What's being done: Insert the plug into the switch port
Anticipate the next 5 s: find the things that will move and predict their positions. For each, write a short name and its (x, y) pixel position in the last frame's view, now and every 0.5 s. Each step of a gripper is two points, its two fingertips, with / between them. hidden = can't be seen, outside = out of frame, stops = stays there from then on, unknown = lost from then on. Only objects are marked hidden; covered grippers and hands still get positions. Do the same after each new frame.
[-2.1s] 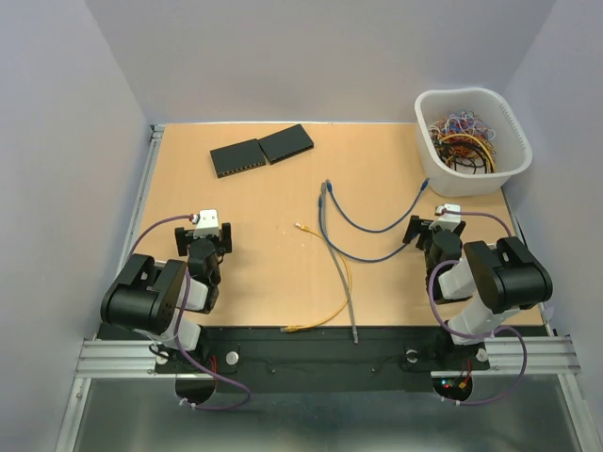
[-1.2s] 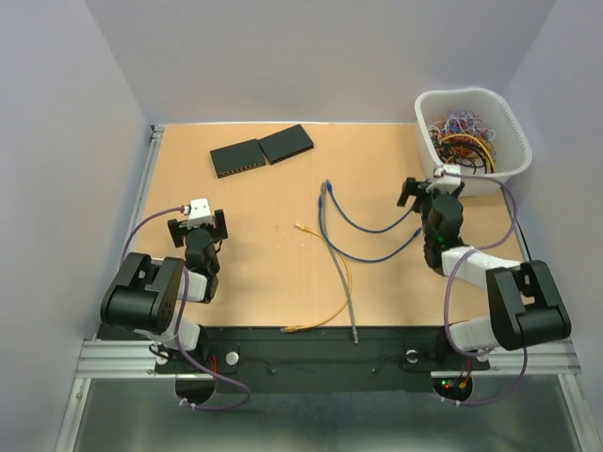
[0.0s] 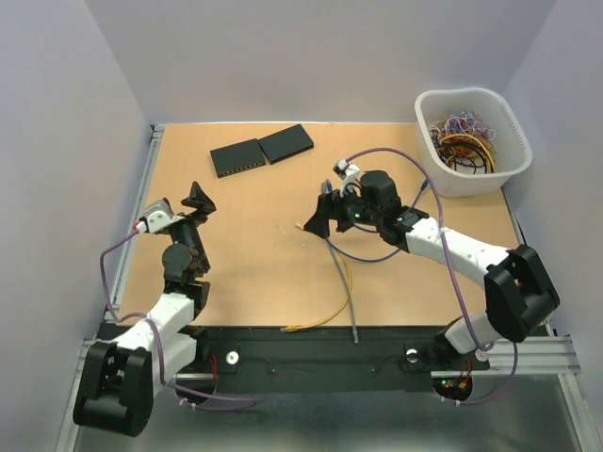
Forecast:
yellow network cable: (350, 282) (350, 282) (349, 283) (347, 284) (341, 287) (326, 288) (316, 284) (314, 275) (311, 267) (310, 266) (304, 264)
grey network cable: (336, 264) (336, 264) (336, 265) (336, 268) (331, 273) (323, 277) (318, 279) stops
robot's left gripper: (165, 197)/(193, 182) (180, 146)/(206, 131) (178, 201)/(209, 191) (183, 205)/(213, 197) (192, 200)/(223, 194) (227, 155)/(255, 160) (245, 169)/(263, 177) (253, 172)/(267, 179) (255, 173)/(270, 180) (256, 174)/(270, 180) (262, 176)/(270, 180)
robot's right gripper: (304, 226)/(324, 215) (291, 233)/(310, 219) (296, 232)/(310, 221) (300, 230)/(306, 225) (296, 233)/(297, 232) (275, 227)/(277, 225) (272, 216)/(273, 214) (271, 203)/(273, 201) (273, 193)/(275, 191) (272, 192)/(274, 190) (266, 191)/(267, 189)

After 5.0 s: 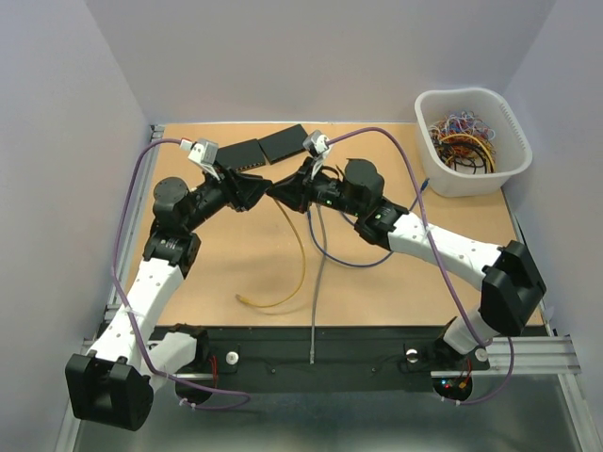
yellow network cable: (304, 264) (299, 263) (295, 262) (290, 261) (290, 261) (289, 261) (288, 262) (288, 266) (303, 278) (323, 298) (333, 310)
robot's left gripper: (262, 176)/(270, 180) (267, 179)/(268, 179) (261, 180)/(262, 180) (260, 180)/(261, 180) (259, 180)/(260, 180) (259, 180)/(260, 181) (259, 181)/(260, 181) (258, 181)/(261, 181) (244, 162)/(263, 161) (228, 133)/(245, 126) (231, 132)/(246, 125)
robot's right gripper: (266, 191)/(267, 189) (264, 192)/(266, 189) (276, 183)/(286, 174) (266, 194)/(272, 188) (258, 193)/(262, 189) (256, 196)/(260, 192) (254, 195)/(257, 191) (255, 194)/(257, 191) (279, 211)/(282, 209) (302, 230)/(304, 228) (319, 241)/(322, 239)

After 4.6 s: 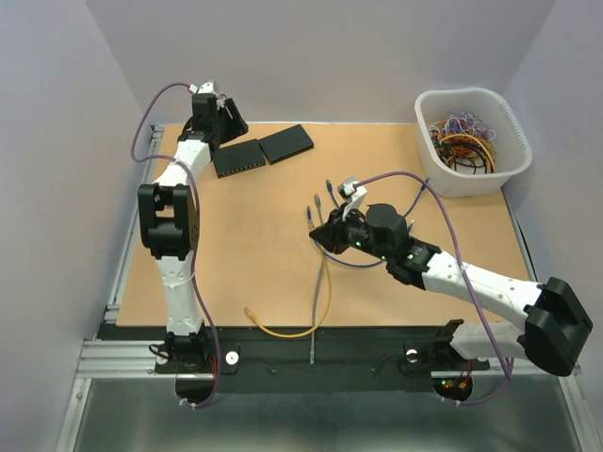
yellow network cable: (329, 304) (335, 313) (339, 315) (341, 322) (338, 338) (325, 344) (312, 334) (309, 328) stops
black network switch: (237, 158) (239, 160) (243, 175) (251, 205) (256, 224) (256, 224) (258, 231) (261, 238) stops
robot's left gripper: (230, 132)/(247, 125) (229, 138)/(244, 131) (231, 156)/(245, 150) (245, 194)/(259, 188) (246, 211)/(259, 205) (225, 207)/(238, 200) (236, 229)/(248, 222) (237, 236)/(249, 229) (233, 229)/(245, 222) (234, 230)/(247, 224) (237, 232)/(250, 226)
robot's right gripper: (308, 234)/(311, 232) (320, 241)/(323, 239) (322, 241)/(325, 239) (328, 248)/(331, 246) (323, 266)/(326, 265) (300, 271)/(303, 270) (285, 263)/(287, 262) (281, 261)/(284, 260) (280, 261)/(282, 259) (274, 263)/(276, 261) (272, 260)/(275, 258)

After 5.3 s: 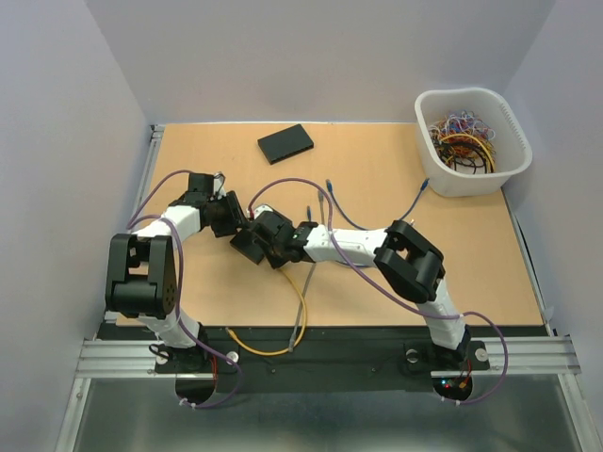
yellow network cable: (304, 325) (305, 325) (308, 323) (326, 330) (343, 338) stops
grey network cable: (310, 271) (310, 271) (312, 271) (323, 275) (335, 280) stops
black network switch: (257, 235) (261, 234) (271, 234) (281, 243) (288, 254) (289, 258) stops
robot's left gripper: (238, 231)/(251, 226) (241, 232)/(253, 227) (249, 230)/(262, 227) (263, 241)/(275, 238) (269, 258)/(282, 256) (269, 263)/(282, 260) (266, 262)/(280, 260) (267, 262)/(280, 260) (266, 261)/(279, 259) (269, 259)/(282, 257) (268, 257)/(283, 254)
robot's right gripper: (272, 259)/(275, 257) (274, 258)/(276, 256) (280, 256)/(283, 254) (299, 260)/(301, 258) (308, 274)/(310, 271) (306, 279)/(308, 276) (303, 278)/(304, 275) stops

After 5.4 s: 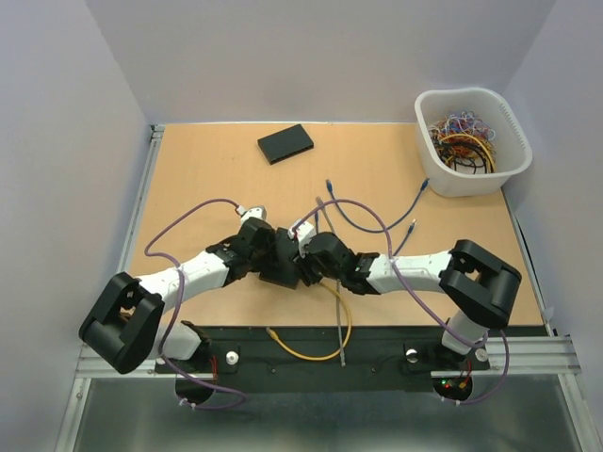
yellow network cable: (348, 337) (357, 338) (357, 338) (356, 338) (343, 341) (324, 345) stops
robot's left gripper: (265, 262)/(281, 260) (271, 244)/(286, 242) (268, 242)/(283, 240) (271, 244)/(286, 242) (273, 237)/(287, 235) (256, 219)/(271, 217) (225, 201)/(241, 198) (221, 209)/(237, 206) stops
robot's right gripper: (292, 272)/(300, 262) (290, 239)/(305, 228) (307, 249)/(317, 245) (299, 268)/(307, 265) (287, 269)/(294, 266) (281, 265)/(290, 261) (306, 216)/(319, 212) (310, 214)/(317, 212) (311, 218)/(317, 216) (312, 217)/(318, 216) (317, 218)/(323, 217)

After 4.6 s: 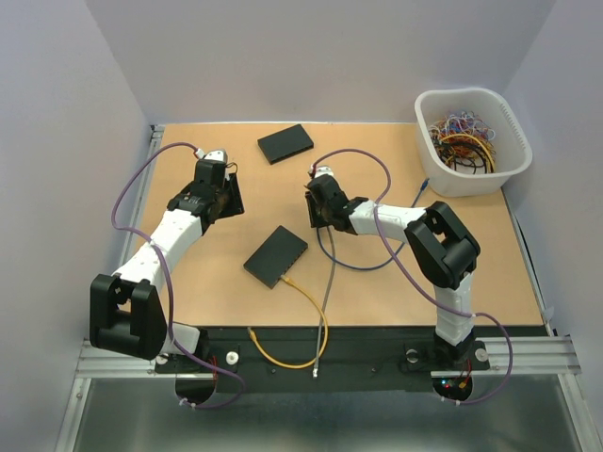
blue network cable: (354, 268) (355, 268) (363, 266) (373, 271) (369, 272) (369, 270) (370, 270) (367, 269) (350, 260) (334, 251) (334, 259)
robot's left gripper: (225, 208)/(240, 206) (225, 209)/(240, 206) (226, 209)/(240, 206) (253, 205)/(267, 203) (292, 215)/(301, 215) (306, 221)/(316, 220) (304, 215)/(312, 213) (311, 216)/(313, 215) (307, 213)/(310, 213) (300, 197)/(303, 199) (303, 205)/(306, 207)
robot's right gripper: (313, 217)/(319, 216) (317, 219)/(323, 218) (316, 221)/(317, 221) (318, 229)/(319, 229) (313, 234)/(314, 233) (313, 232)/(314, 232) (313, 232)/(314, 232) (313, 233)/(313, 232) (306, 237)/(320, 225) (312, 234)/(309, 224) (313, 226)/(307, 218)

